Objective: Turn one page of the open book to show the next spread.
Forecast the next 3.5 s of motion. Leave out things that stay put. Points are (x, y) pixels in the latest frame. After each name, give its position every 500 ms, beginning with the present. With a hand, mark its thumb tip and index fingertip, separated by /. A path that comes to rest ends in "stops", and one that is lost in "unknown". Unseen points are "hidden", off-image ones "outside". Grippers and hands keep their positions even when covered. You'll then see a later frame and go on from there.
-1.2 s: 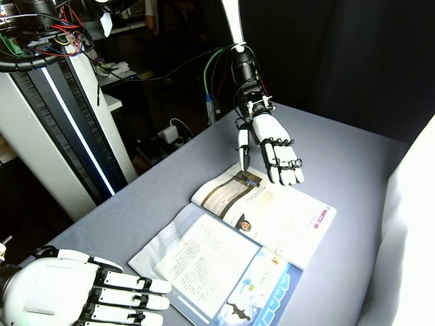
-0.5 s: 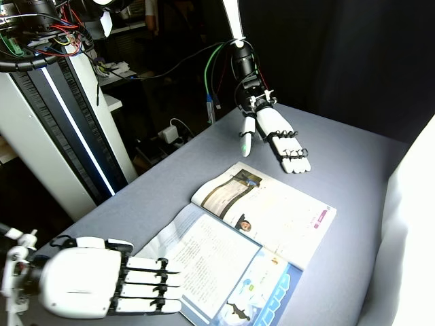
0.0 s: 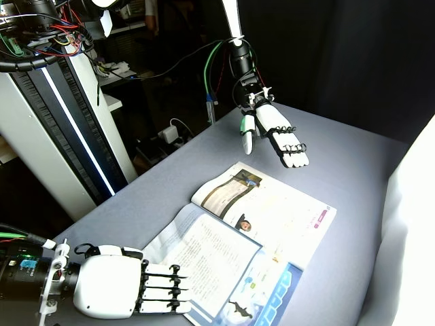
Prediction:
printed book page: (222, 268) (235, 252) (249, 235) (263, 217) (266, 212) stops
left white robot hand: (143, 254)/(189, 271) (169, 229)/(216, 247) (179, 180)/(220, 182) (189, 132)/(224, 116) (185, 125)/(224, 105) (160, 181)/(210, 183) (127, 219)/(170, 240) (107, 226)/(137, 253)
right white robot hand: (248, 153)/(289, 166) (246, 152)/(283, 167) (241, 150)/(281, 168) (236, 149)/(279, 170) (244, 146)/(289, 159) (243, 147)/(287, 156) (239, 146)/(285, 151) (239, 143)/(289, 143)

